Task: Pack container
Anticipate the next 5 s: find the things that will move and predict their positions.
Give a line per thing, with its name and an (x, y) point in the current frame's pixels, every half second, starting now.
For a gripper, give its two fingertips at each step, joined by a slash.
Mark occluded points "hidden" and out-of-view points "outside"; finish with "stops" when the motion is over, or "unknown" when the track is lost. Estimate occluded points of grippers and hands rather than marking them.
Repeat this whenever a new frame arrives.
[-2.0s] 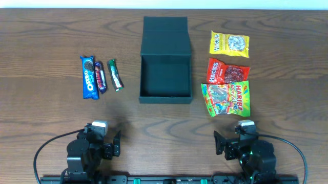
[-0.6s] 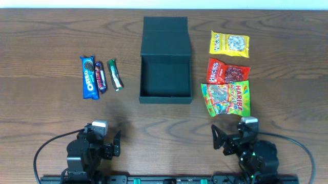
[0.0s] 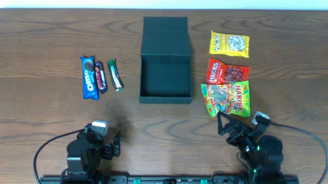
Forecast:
green Haribo bag: (227, 98) (226, 98) (225, 98) (208, 87) (191, 76) (167, 76) (167, 80) (168, 84) stops
left gripper: (82, 131)/(119, 131) (82, 131)/(119, 131) (82, 131)/(119, 131) (82, 131)/(120, 131) (82, 131)/(120, 131) (82, 131)/(120, 131) (82, 131)/(120, 131) (82, 131)/(119, 130) (84, 128)/(121, 130) (97, 117)/(128, 123) (102, 98)/(126, 105)
right gripper: (219, 112)/(249, 124) (219, 106)/(244, 112) (219, 99)/(240, 101) (206, 90)/(221, 92) (193, 81)/(202, 83) (168, 81)/(175, 82) (165, 80)/(174, 82) (164, 83)/(175, 84) (165, 84)/(180, 85) (177, 67)/(200, 68) (197, 48)/(228, 49)

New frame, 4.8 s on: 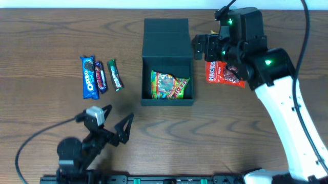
blue Oreo pack: (89, 77) (89, 77) (89, 77) (88, 77) (86, 77) (103, 67) (147, 43) (161, 57) (170, 68) (168, 70) (167, 70)
left gripper: (111, 105)/(133, 113) (90, 88)/(115, 92) (74, 76)/(100, 76) (79, 79)/(95, 79) (82, 78)/(93, 77) (99, 67)/(108, 70) (140, 41)/(145, 52) (153, 53)/(154, 65) (163, 62)/(162, 75) (163, 45)/(162, 66) (131, 49)/(145, 60)
right gripper: (195, 49)/(226, 49) (200, 48)/(231, 48) (204, 48)/(235, 47) (204, 49)/(235, 47) (214, 46)/(245, 46) (232, 43)/(261, 45) (247, 42)/(276, 47) (248, 43)/(277, 48) stops

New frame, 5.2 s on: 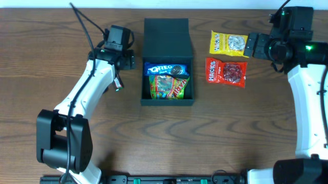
green snack bar: (115, 75) (116, 75) (116, 75) (124, 68) (148, 76) (153, 83) (154, 83) (154, 83) (154, 83) (152, 83) (151, 83)
left gripper: (110, 60)/(134, 61) (112, 67)/(130, 69) (113, 75)/(127, 76) (123, 71)/(132, 72) (148, 78)/(155, 81) (153, 76)/(163, 80) (151, 63)/(169, 69) (138, 72)/(146, 76) (131, 78)/(133, 80) (133, 78)/(135, 81) (135, 79)/(137, 81)
right gripper: (248, 45)/(277, 49) (247, 46)/(276, 50) (246, 47)/(275, 51) (240, 49)/(265, 53) (238, 51)/(261, 54) (238, 53)/(261, 56) (233, 56)/(255, 59) (195, 69)/(206, 70) (170, 79)/(175, 78) (164, 85)/(169, 84) (159, 90)/(164, 89)

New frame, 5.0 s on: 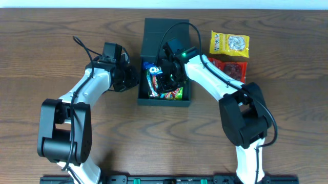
red Hacks bag: (226, 73) (226, 73) (226, 73) (226, 73) (226, 73) (227, 72) (227, 69) (212, 63) (174, 74) (169, 83) (167, 82)
left gripper: (135, 79)/(137, 81) (135, 79)/(137, 81) (135, 79)/(137, 81) (135, 79)/(137, 81) (135, 79)/(137, 81) (135, 78)/(137, 80) (133, 75)/(135, 77) (124, 62)/(126, 65) (119, 59)/(121, 62) stops
right gripper: (159, 90)/(164, 89) (154, 91)/(158, 91) (152, 84)/(157, 84) (154, 73)/(159, 73) (206, 46)/(225, 49) (219, 54)/(240, 58) (225, 62)/(231, 63) (209, 57)/(215, 57) (172, 70)/(178, 69) (167, 74)/(175, 74) (165, 71)/(173, 71)

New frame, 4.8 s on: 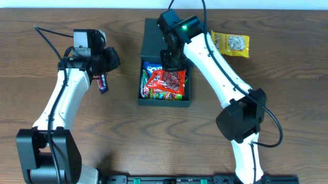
yellow Hacks bag: (230, 44) (230, 44) (230, 44) (230, 44) (230, 44) (230, 44) (230, 44) (231, 45) (234, 49) (217, 44) (193, 59)
left gripper: (117, 59)/(119, 62) (117, 59)/(119, 62) (117, 59)/(119, 62) (117, 59)/(119, 62) (117, 59)/(119, 62) (117, 60)/(119, 63) (117, 60)/(119, 63) (117, 60)/(119, 63) (117, 60)/(119, 63) (115, 57)/(116, 60) (109, 56)/(110, 59)
right gripper: (167, 70)/(177, 69) (161, 74)/(167, 74) (163, 77)/(168, 76) (163, 85)/(169, 84) (166, 81)/(171, 80) (202, 48)/(218, 50) (225, 29)/(249, 32) (222, 38)/(239, 40) (228, 46)/(234, 47) (211, 40)/(217, 40) (186, 56)/(192, 56)

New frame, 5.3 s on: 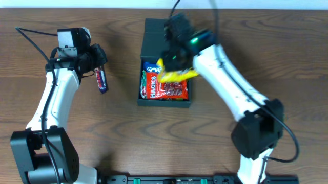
yellow Hacks bag: (177, 71) (167, 86) stops
right gripper: (170, 70)/(176, 69) (161, 84)/(167, 84) (153, 77)/(171, 78) (153, 79)/(172, 80) (162, 92)/(171, 92) (169, 96)/(174, 95) (175, 93)/(180, 92) (174, 88)/(179, 87) (172, 83)/(177, 82) (169, 84)/(174, 83) (162, 82)/(167, 80)

